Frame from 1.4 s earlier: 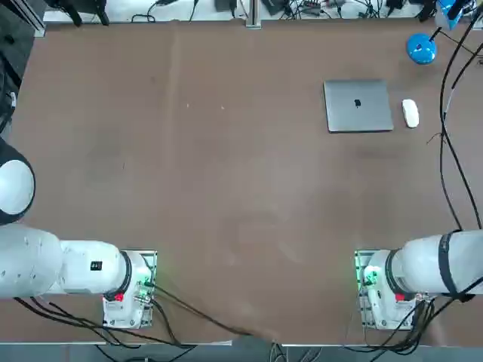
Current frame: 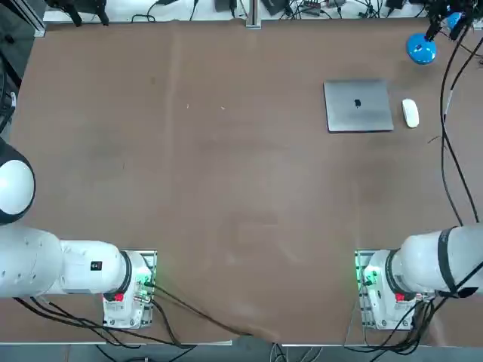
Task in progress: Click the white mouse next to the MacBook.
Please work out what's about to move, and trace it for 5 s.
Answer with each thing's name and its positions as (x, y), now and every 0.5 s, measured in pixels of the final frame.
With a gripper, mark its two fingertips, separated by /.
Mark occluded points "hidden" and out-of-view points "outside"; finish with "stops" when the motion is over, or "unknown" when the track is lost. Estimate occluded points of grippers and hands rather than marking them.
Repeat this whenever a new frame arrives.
right gripper: (428, 40)/(453, 39) (427, 64)/(441, 64) (421, 86)/(429, 86) (417, 100)/(422, 100) (413, 111)/(417, 112) (408, 115)/(412, 116) (407, 116)/(411, 116) (409, 108)/(418, 108) (412, 100)/(425, 99) (416, 84)/(434, 83) (426, 44)/(451, 43)

